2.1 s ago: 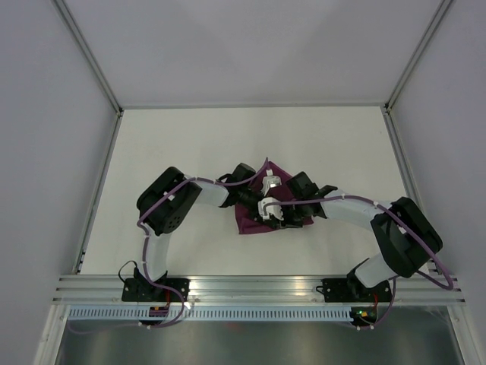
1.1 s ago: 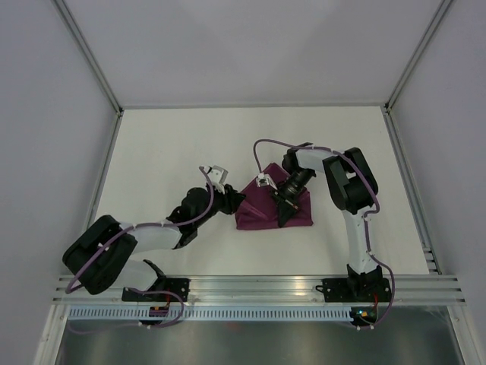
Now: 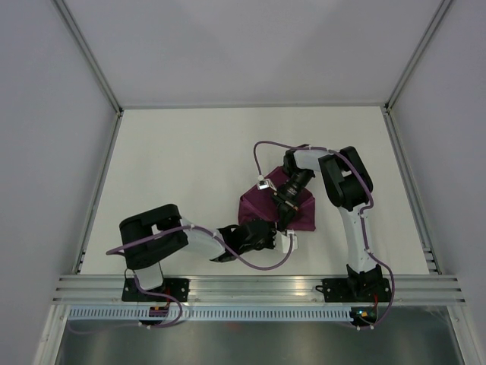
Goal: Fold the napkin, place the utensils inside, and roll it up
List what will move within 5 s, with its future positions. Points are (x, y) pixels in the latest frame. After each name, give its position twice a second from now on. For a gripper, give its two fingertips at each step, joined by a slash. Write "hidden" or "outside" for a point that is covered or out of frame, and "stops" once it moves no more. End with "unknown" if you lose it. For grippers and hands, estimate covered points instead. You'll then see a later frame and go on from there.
maroon cloth napkin: (277, 204) (282, 203) (278, 204) (274, 204) (273, 205) (273, 206) (275, 203) (276, 199) (281, 201) (285, 203) (290, 204)
robot's left gripper: (276, 223)/(277, 231) (281, 225)/(281, 227) (278, 224)/(278, 226) (277, 223)/(277, 224) (277, 226)/(277, 227) (277, 227)/(277, 227) (274, 223)/(275, 224) (264, 199)/(268, 200) (271, 205)/(277, 218) (271, 209)/(275, 224) (281, 220)/(281, 222)
robot's right gripper: (281, 228)/(282, 228) (285, 227)/(286, 224) (303, 177)/(308, 172) (308, 200)/(312, 190) (287, 226)/(287, 212) (282, 230)/(282, 221) (281, 222)/(281, 222) (282, 216)/(282, 216) (285, 220)/(285, 220) (286, 222)/(286, 222) (290, 221)/(290, 221)

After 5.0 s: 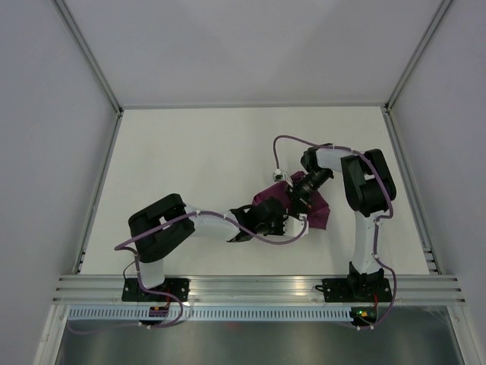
maroon cloth napkin: (291, 204) (292, 205) (286, 208) (281, 211) (279, 212) (278, 212) (277, 211) (274, 206) (273, 203) (273, 205) (275, 208)
robot's left gripper: (282, 221)/(282, 222) (286, 223)/(286, 223) (284, 224)/(284, 224) (278, 227)/(278, 227) (276, 228)/(276, 228) (275, 227)/(275, 227) (275, 227)/(275, 227) (270, 219)/(274, 217) (242, 196)/(250, 195) (254, 189)/(266, 201) (269, 211)/(273, 227)
robot's right gripper: (291, 221)/(291, 221) (296, 194)/(299, 186) (320, 175)/(327, 168) (301, 226)/(303, 211) (286, 234)/(285, 217) (284, 232)/(285, 218) (281, 225)/(281, 222) (277, 219)/(277, 219) (274, 214)/(274, 214) (274, 213)/(274, 213) (276, 220)/(276, 220)

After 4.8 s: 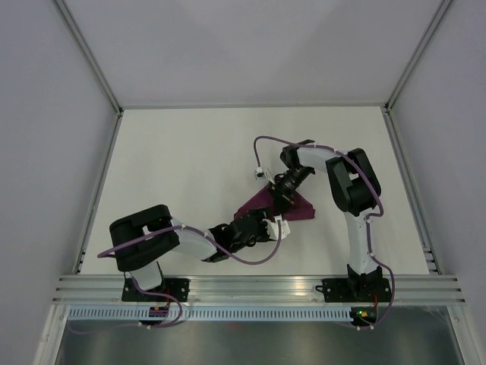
maroon cloth napkin: (274, 207) (277, 210) (279, 206) (280, 211) (281, 215) (282, 219) (281, 219) (278, 216) (277, 216) (281, 218) (283, 220)
robot's left gripper: (269, 208)/(275, 223) (272, 211)/(275, 223) (274, 216)/(274, 219) (273, 218)/(274, 219) (277, 226)/(277, 227) (277, 230)/(278, 231) (275, 229)/(276, 230) (267, 206)/(271, 208) (236, 187)/(248, 191) (261, 206)/(269, 219) (271, 219)/(275, 234)
robot's right gripper: (275, 218)/(275, 217) (278, 221)/(278, 221) (281, 212)/(282, 207) (309, 184)/(313, 176) (298, 217)/(301, 201) (284, 234)/(283, 217) (282, 226)/(282, 225) (277, 221)/(277, 220) (277, 219)/(277, 218) (279, 222)/(279, 222) (282, 226)/(282, 226)

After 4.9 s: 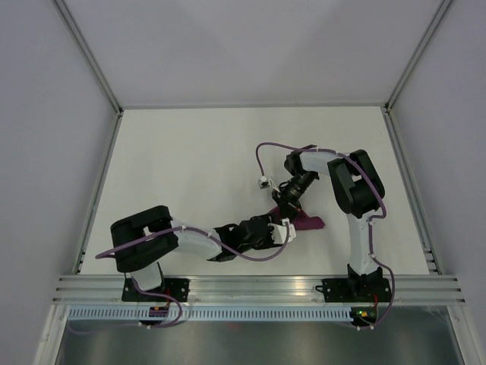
maroon cloth napkin: (283, 220) (284, 220) (282, 217) (282, 212) (281, 212) (278, 216) (276, 216) (274, 211) (272, 209) (269, 209) (269, 213)
robot's left gripper: (271, 219)/(275, 234) (278, 227)/(278, 227) (277, 221)/(277, 222) (278, 216)/(278, 216) (277, 217)/(277, 217) (274, 222)/(274, 222) (272, 222)/(273, 222) (258, 207)/(263, 208) (246, 188)/(256, 196) (263, 207)/(270, 219) (271, 209)/(275, 220)
robot's right gripper: (282, 226)/(282, 226) (282, 226)/(282, 225) (287, 204)/(288, 198) (309, 195)/(315, 183) (296, 227)/(298, 210) (286, 225)/(287, 208) (283, 218)/(283, 217) (282, 213)/(282, 210) (280, 210)/(280, 208) (277, 211)/(277, 209) (277, 216)/(277, 215)

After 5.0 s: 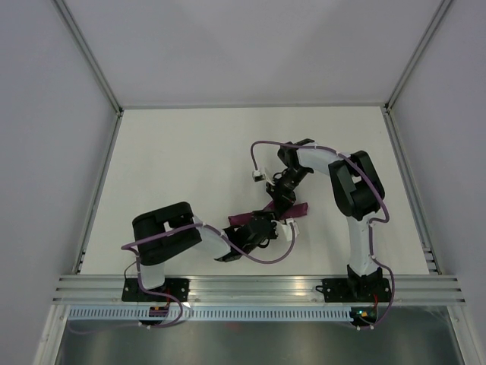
maroon cloth napkin: (269, 214) (269, 213) (269, 211) (270, 210) (271, 213) (270, 222) (268, 226) (267, 224) (267, 221) stops
robot's left gripper: (271, 209)/(275, 220) (275, 215)/(275, 215) (274, 213)/(274, 214) (275, 211)/(275, 211) (275, 213)/(275, 214) (274, 224)/(275, 224) (273, 227)/(273, 227) (269, 222)/(271, 223) (235, 186)/(242, 187) (234, 185)/(244, 191) (253, 209)/(263, 221)
robot's right gripper: (277, 216)/(277, 215) (279, 216)/(279, 211) (296, 177)/(301, 168) (308, 193)/(314, 181) (295, 221)/(298, 204) (285, 228)/(285, 211) (282, 229)/(281, 217) (279, 223)/(279, 220) (280, 220)/(279, 218) stops

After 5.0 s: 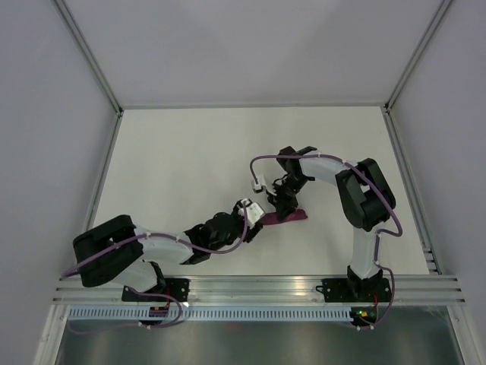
maroon cloth napkin: (267, 220) (267, 220) (268, 220) (273, 213) (276, 203) (263, 184) (259, 176) (259, 172) (259, 172) (256, 172) (251, 172)
robot's left gripper: (254, 210)/(264, 223) (270, 212)/(276, 225) (274, 216)/(276, 220) (278, 209)/(280, 212) (280, 197)/(282, 200) (263, 179)/(266, 180) (259, 171)/(262, 171) (259, 167)/(262, 167) (256, 168)/(264, 167) (251, 169)/(264, 167) (240, 170)/(259, 169)
robot's right gripper: (279, 219)/(278, 217) (279, 219)/(278, 217) (279, 218)/(279, 216) (284, 205)/(286, 198) (337, 158)/(344, 154) (354, 165)/(363, 160) (353, 167)/(362, 162) (351, 169)/(359, 164) (350, 171)/(359, 165) stops

